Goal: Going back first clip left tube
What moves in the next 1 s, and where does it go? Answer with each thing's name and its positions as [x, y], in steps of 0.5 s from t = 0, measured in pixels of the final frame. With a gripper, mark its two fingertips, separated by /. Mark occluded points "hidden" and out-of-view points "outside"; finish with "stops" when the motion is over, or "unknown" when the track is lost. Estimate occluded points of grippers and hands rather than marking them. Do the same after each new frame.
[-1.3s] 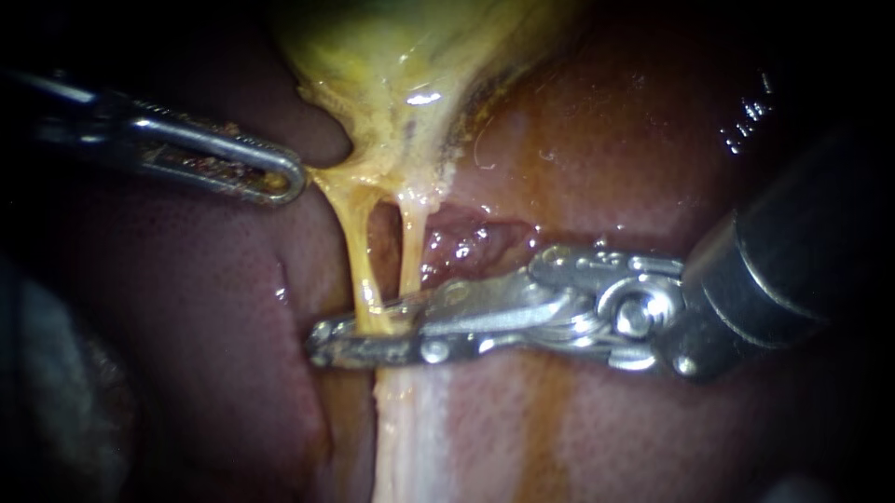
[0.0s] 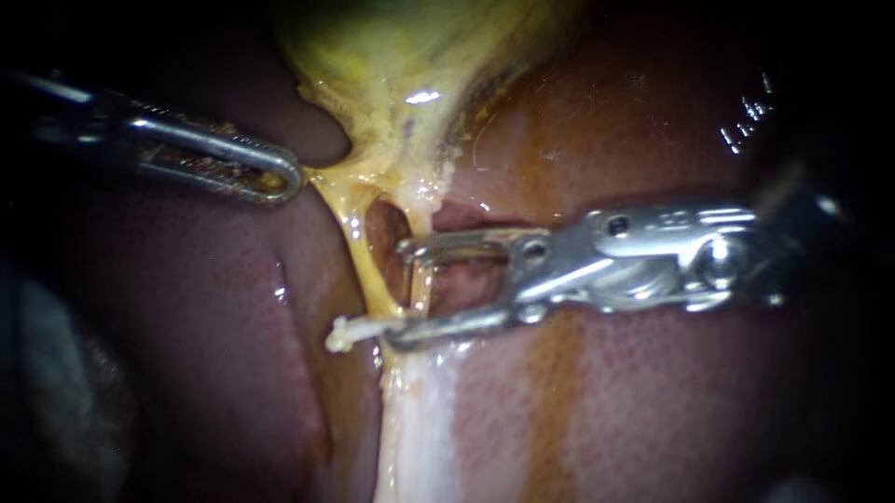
left gripper: [302, 175]/[296, 187] [302, 175]/[296, 187] [324, 183]/[317, 196]
right gripper: [401, 249]/[389, 340] [530, 229]/[527, 324] [541, 231]/[538, 327]

